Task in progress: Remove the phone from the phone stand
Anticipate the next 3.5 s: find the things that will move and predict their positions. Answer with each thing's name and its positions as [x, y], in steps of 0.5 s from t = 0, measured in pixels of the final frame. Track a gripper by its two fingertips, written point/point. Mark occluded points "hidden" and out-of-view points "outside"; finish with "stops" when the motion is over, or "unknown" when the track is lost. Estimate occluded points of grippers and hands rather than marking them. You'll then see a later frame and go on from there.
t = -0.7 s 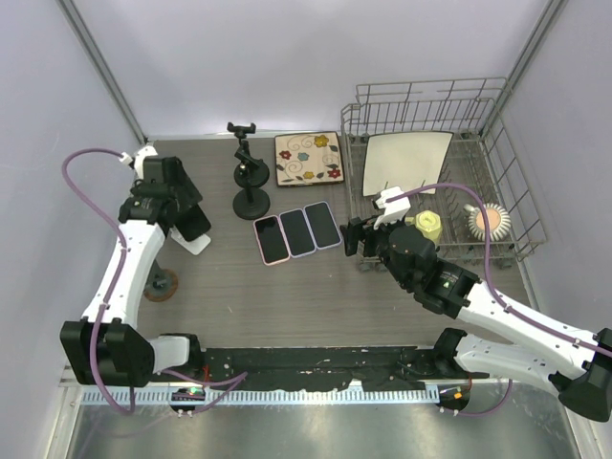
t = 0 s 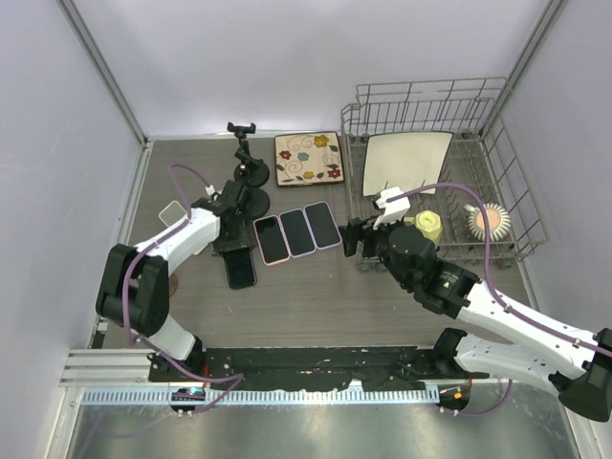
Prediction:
black phone: [238, 266] [242, 259] [244, 254] [243, 249] [243, 245] stops
robot's left gripper: [225, 254]/[249, 248] [230, 251]/[254, 246] [231, 247]/[254, 241] [229, 236]/[256, 226] [215, 212]/[247, 201] [134, 192]/[174, 178] [74, 248]/[114, 228] [66, 254]/[106, 233]
robot's right gripper: [341, 227]/[370, 217] [344, 225]/[373, 216] [344, 225]/[374, 216] [343, 218]/[373, 208] [341, 193]/[375, 186] [351, 162]/[388, 159] [373, 142]/[412, 146] [382, 146]/[421, 153]

